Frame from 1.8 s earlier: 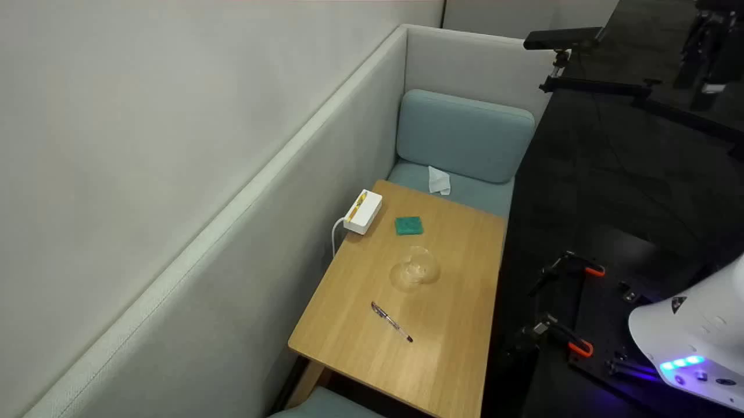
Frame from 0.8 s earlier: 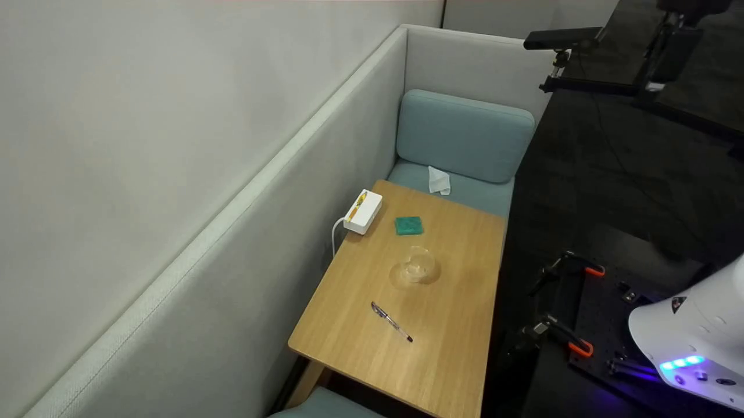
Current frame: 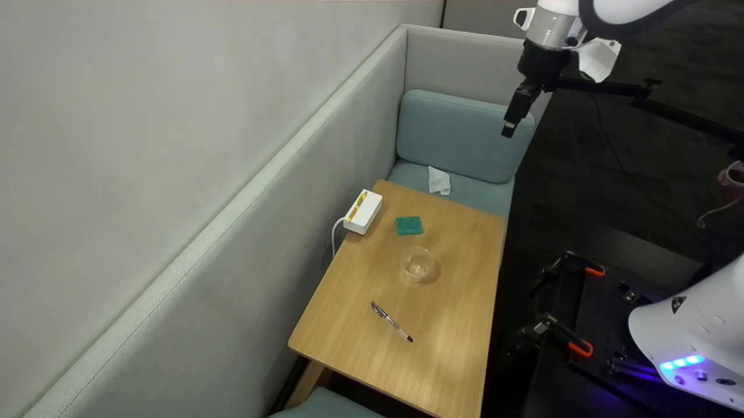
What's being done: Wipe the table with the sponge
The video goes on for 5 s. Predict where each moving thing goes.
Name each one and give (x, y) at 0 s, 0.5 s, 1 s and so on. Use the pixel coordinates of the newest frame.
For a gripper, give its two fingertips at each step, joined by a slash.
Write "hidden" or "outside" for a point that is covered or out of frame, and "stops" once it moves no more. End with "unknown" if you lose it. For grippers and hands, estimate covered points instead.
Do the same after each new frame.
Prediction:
gripper: (520, 118)/(508, 136) (490, 139)/(476, 155) (492, 138)/(477, 154) (475, 152)/(457, 165) (457, 171)/(438, 184) (443, 178)/(422, 190) (434, 185)/(413, 197) (427, 196)/(407, 208) (429, 209)/(410, 221) (429, 215)/(410, 227) (425, 219)/(409, 228)

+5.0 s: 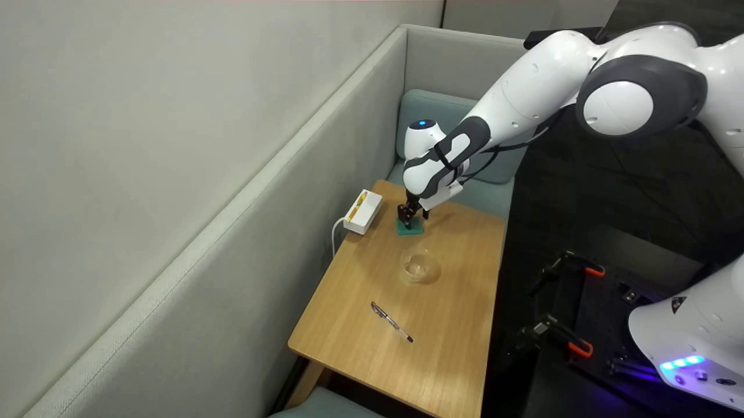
green sponge: (408, 225) (412, 224) (416, 223) (421, 222) (443, 219) (465, 217) (455, 226) (442, 235) (436, 243) (461, 236) (476, 223)
gripper: (425, 219)/(409, 228) (418, 223)/(410, 227) (415, 224)/(414, 225) (426, 225)/(424, 225) (452, 222)/(450, 223) (471, 219)/(469, 220) (463, 227)/(461, 228) (445, 238)/(444, 239) (440, 244)/(438, 245) (466, 238)/(465, 239) (485, 222)/(483, 223)

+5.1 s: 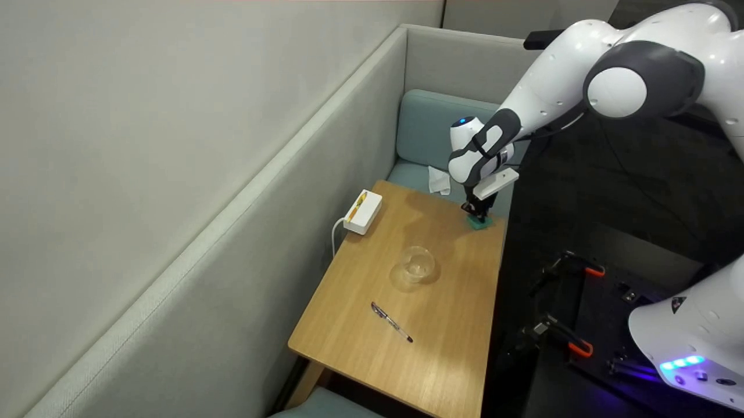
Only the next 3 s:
green sponge: (478, 221) (447, 206) (418, 193) (405, 202) (395, 206) stops
gripper: (485, 221)/(483, 222) (452, 207)/(451, 208) (419, 194)/(418, 195) (410, 203)/(404, 204) (412, 197)/(395, 200) (427, 190)/(406, 196) (448, 179)/(427, 190)

